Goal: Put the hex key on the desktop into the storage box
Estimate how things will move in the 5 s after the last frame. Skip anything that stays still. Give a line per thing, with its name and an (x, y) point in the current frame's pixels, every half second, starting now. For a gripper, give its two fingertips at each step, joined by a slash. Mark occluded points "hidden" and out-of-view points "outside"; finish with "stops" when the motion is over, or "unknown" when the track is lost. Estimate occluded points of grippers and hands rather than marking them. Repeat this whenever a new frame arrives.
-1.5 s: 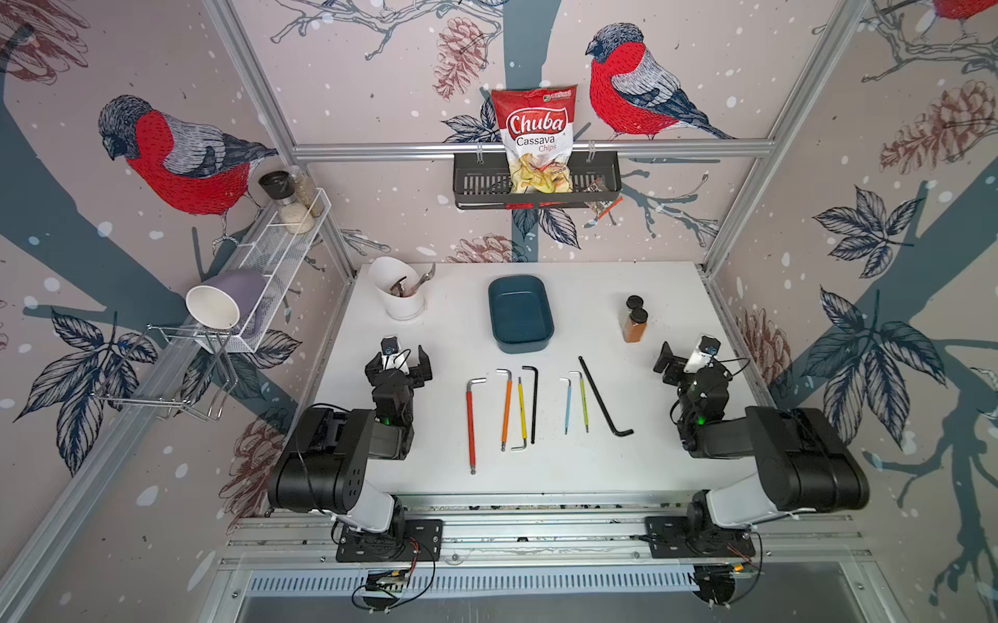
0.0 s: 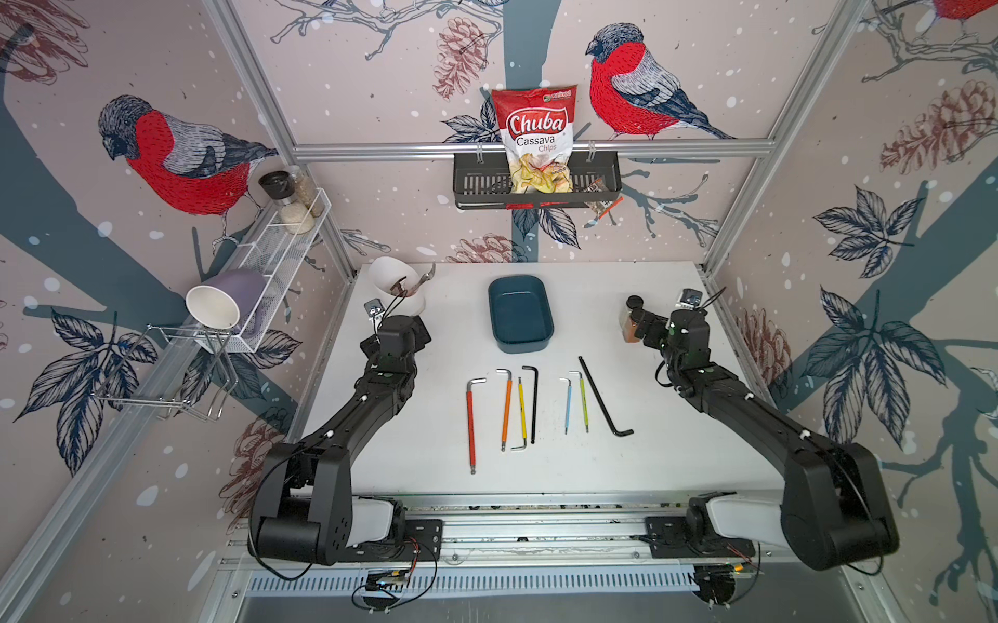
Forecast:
robot's left gripper: (376, 335)/(411, 319) (423, 338)/(456, 327) (436, 340)/(469, 332) (439, 343)/(472, 335) (442, 345)/(474, 338) (444, 347)/(476, 339) (443, 347)/(475, 338) (449, 337)/(481, 329) stops
robot's right gripper: (644, 313)/(680, 324) (578, 360)/(605, 364) (556, 392)/(576, 394) (555, 400)/(572, 400) (558, 404)/(575, 403) (555, 397)/(563, 397) (555, 392)/(557, 392) (560, 393)/(562, 393) (553, 397)/(563, 396) (551, 413)/(558, 410) (550, 412)/(551, 412)

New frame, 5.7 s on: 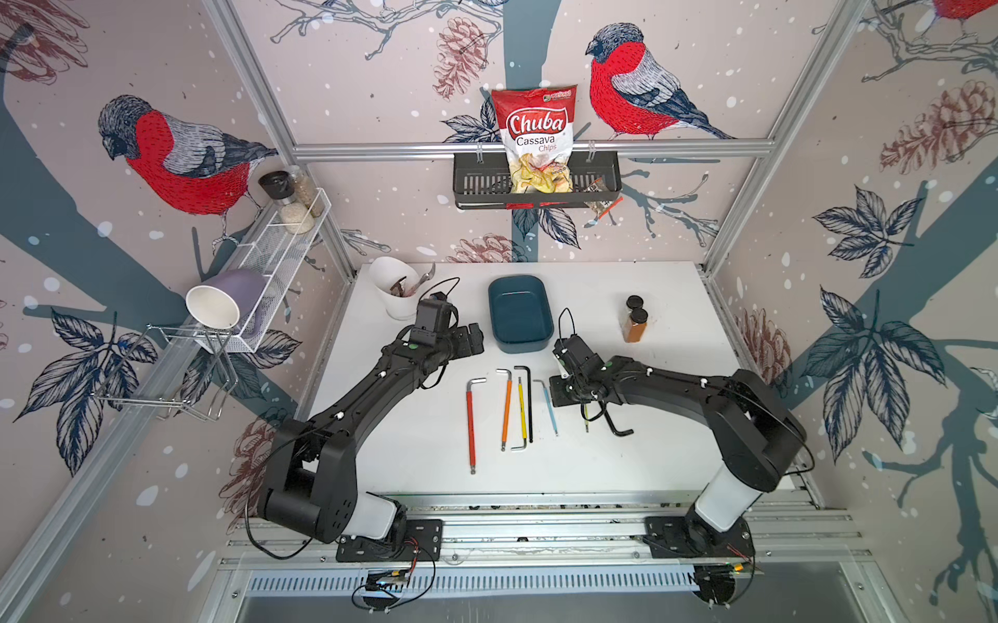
light blue hex key: (549, 407) (547, 408) (546, 408) (546, 408) (547, 384) (549, 352) (539, 326) (529, 313) stops
robot's right gripper: (555, 393)/(556, 393) (541, 378)/(550, 377) (540, 413)/(552, 412) (548, 418)/(550, 418) (550, 397)/(552, 397) (549, 355)/(551, 356) (532, 302)/(534, 302) (522, 298)/(539, 300) (567, 331)/(589, 332) (589, 393)/(612, 393) (594, 407)/(612, 407)

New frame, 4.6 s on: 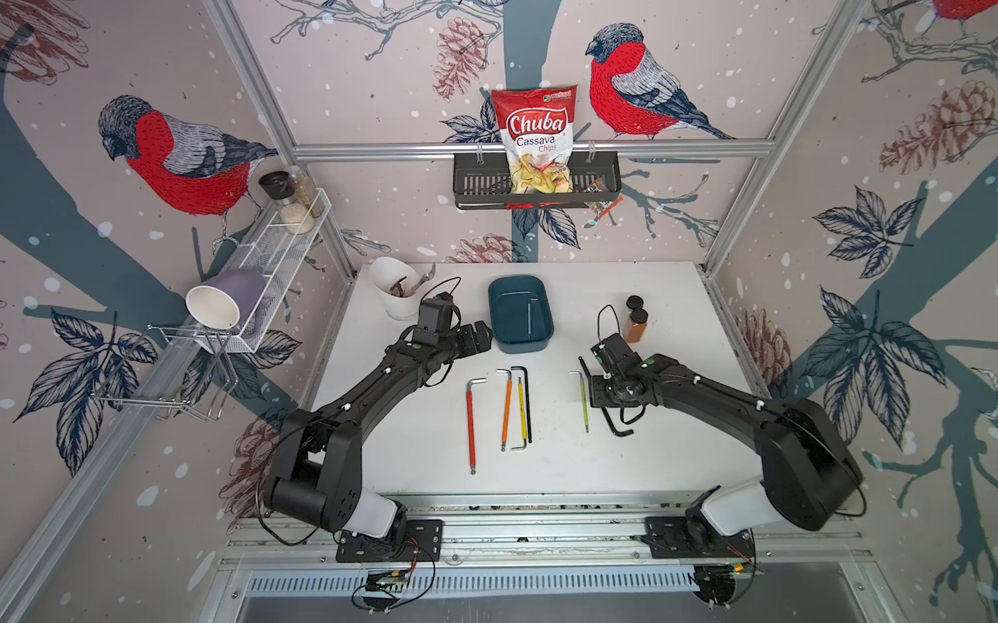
large black hex key: (602, 399) (596, 398) (593, 396) (605, 390) (617, 384) (593, 353) (561, 322) (545, 313) (536, 310) (526, 308) (524, 308)
robot's left gripper: (461, 342)/(492, 333) (459, 346)/(490, 337) (460, 346)/(491, 338) (460, 346)/(491, 337) (461, 346)/(492, 336) (456, 346)/(488, 337) (449, 343)/(482, 334) (438, 348)/(469, 337) (441, 350)/(472, 340) (443, 350)/(473, 340) (457, 349)/(486, 340)
robot's right gripper: (591, 396)/(613, 396) (593, 407)/(610, 407) (590, 395)/(591, 395) (604, 399)/(607, 399) (614, 379)/(617, 381) (589, 347)/(591, 348) (556, 315)/(558, 317) (518, 298)/(520, 299) (517, 300)/(519, 301) (515, 294)/(530, 299) (540, 310)/(558, 313)

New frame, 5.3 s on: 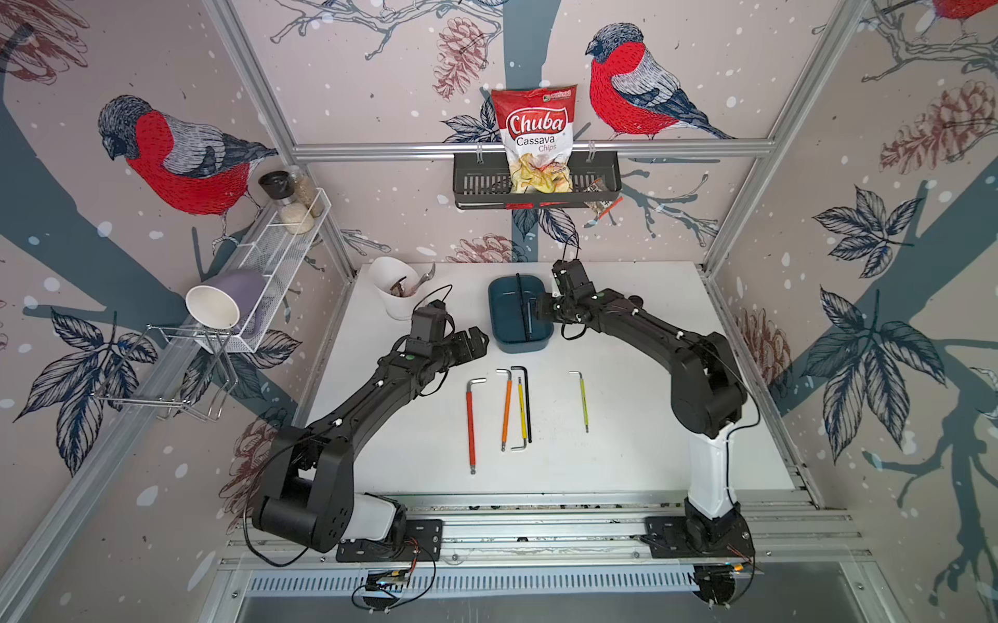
robot's right gripper: (532, 307)/(549, 309) (520, 306)/(536, 307) (519, 316)/(529, 316) (523, 302)/(525, 303) (517, 309)/(530, 309) (519, 314)/(526, 314) (521, 312)/(524, 312) (520, 304)/(524, 304) (515, 317)/(530, 315) (534, 301)/(553, 301) (576, 373)/(595, 375)

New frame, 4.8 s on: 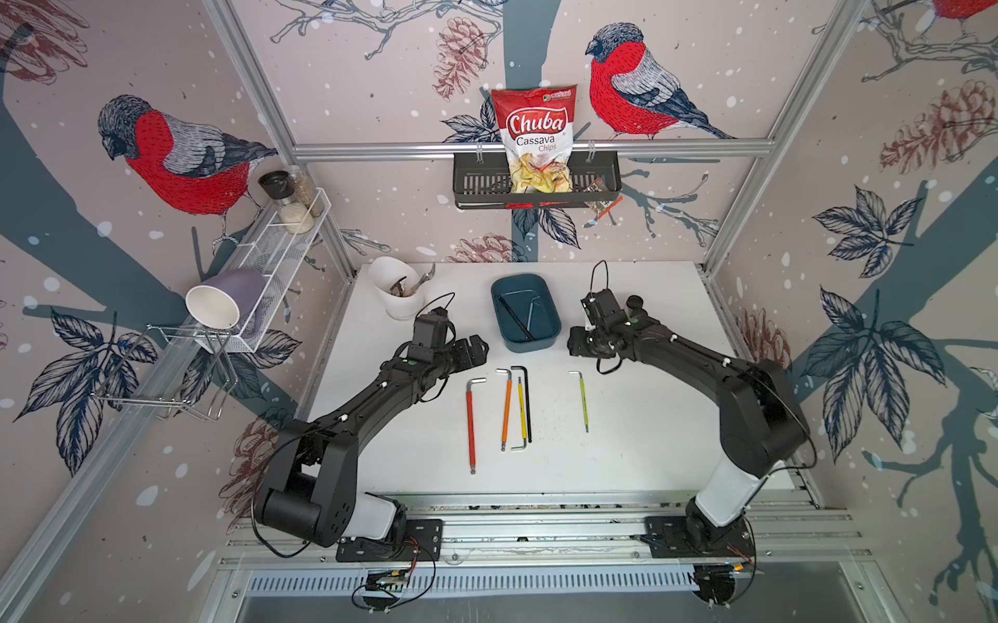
lime green hex key: (583, 400) (583, 400) (580, 397) (579, 391) (575, 350) (549, 306) (535, 302) (533, 311) stops
robot's left gripper: (457, 357)/(487, 347) (463, 357)/(492, 348) (464, 359)/(493, 349) (464, 359)/(493, 350) (475, 355)/(505, 348) (484, 335)/(514, 329) (459, 336)/(486, 324) (456, 341)/(484, 330) (453, 350)/(485, 343) (446, 364)/(481, 358) (450, 362)/(483, 356)
robot's right gripper: (568, 345)/(586, 346) (574, 398)/(592, 399) (576, 399)/(580, 399) (576, 394)/(578, 394) (576, 352)/(578, 353) (547, 297)/(549, 297) (531, 297)/(533, 297) (524, 295)/(539, 298) (533, 337)/(552, 338) (529, 393)/(548, 391) (521, 397)/(540, 394)

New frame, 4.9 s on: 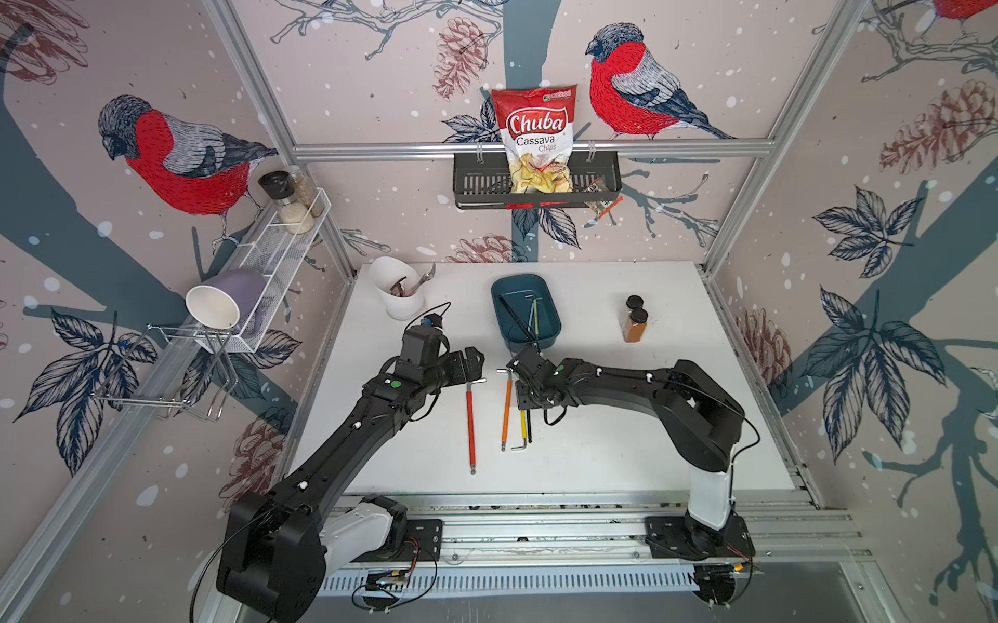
medium black hex key: (527, 402) (530, 403) (532, 403) (532, 403) (538, 404) (546, 405) (542, 402) (550, 405) (561, 387) (555, 341) (543, 318)
robot's right gripper: (520, 397)/(539, 394) (528, 396)/(548, 395) (529, 396)/(549, 395) (530, 393)/(549, 393) (545, 394)/(564, 395) (535, 395)/(552, 394) (541, 397)/(552, 396) (541, 389)/(544, 389) (564, 376)/(567, 376) (552, 326)/(555, 327) (533, 298)/(535, 299)

